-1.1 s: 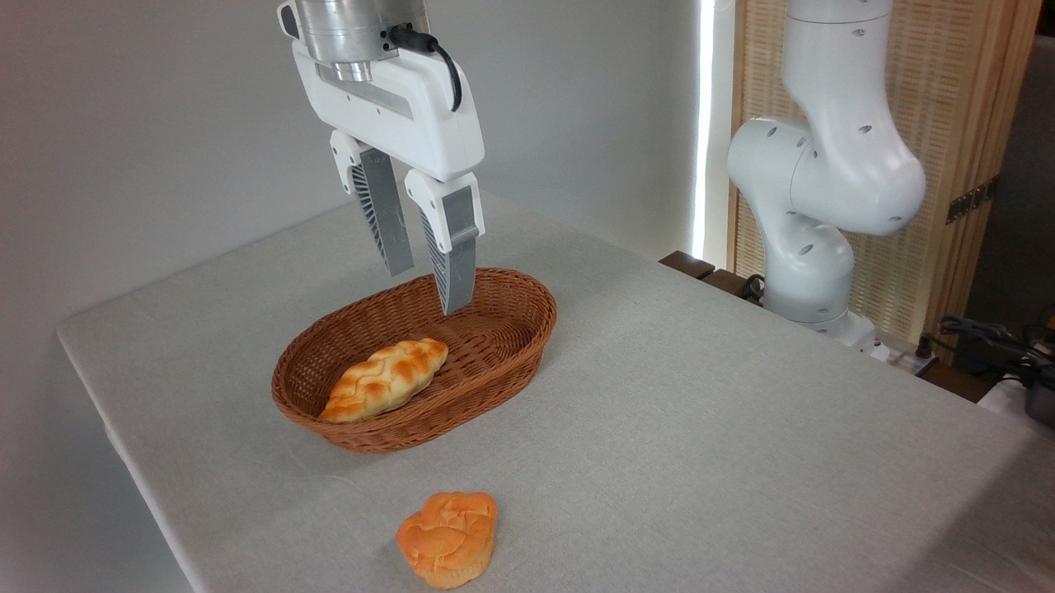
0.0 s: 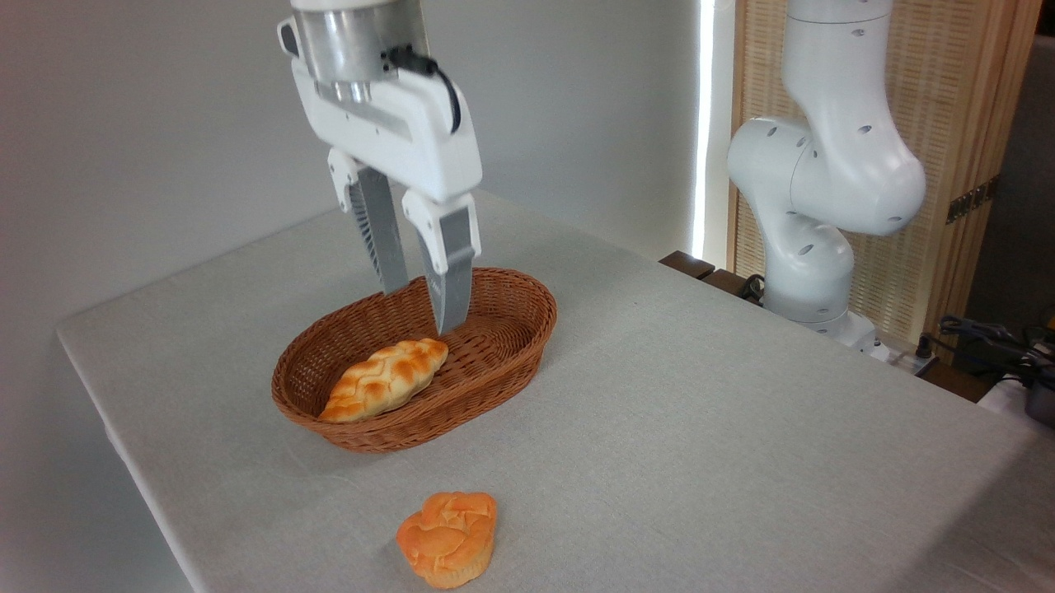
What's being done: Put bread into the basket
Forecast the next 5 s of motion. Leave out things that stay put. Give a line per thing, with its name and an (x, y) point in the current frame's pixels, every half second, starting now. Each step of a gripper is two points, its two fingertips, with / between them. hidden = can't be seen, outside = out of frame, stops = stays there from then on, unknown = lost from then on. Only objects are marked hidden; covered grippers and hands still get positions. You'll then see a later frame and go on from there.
round orange bread bun: (447, 539) (438, 527) (429, 515) (429, 525) (434, 506) (442, 436) (454, 342) (471, 280) (488, 314) (497, 333) (496, 333)
robot gripper: (394, 292)/(450, 331) (406, 386)/(467, 431) (418, 480)/(483, 532) (429, 510)/(478, 548) (436, 489)/(471, 515) (437, 414)/(471, 439) (447, 325)/(475, 346) (466, 272)/(484, 285) (471, 292)/(490, 312) (444, 283)/(480, 320) (413, 261)/(461, 300)

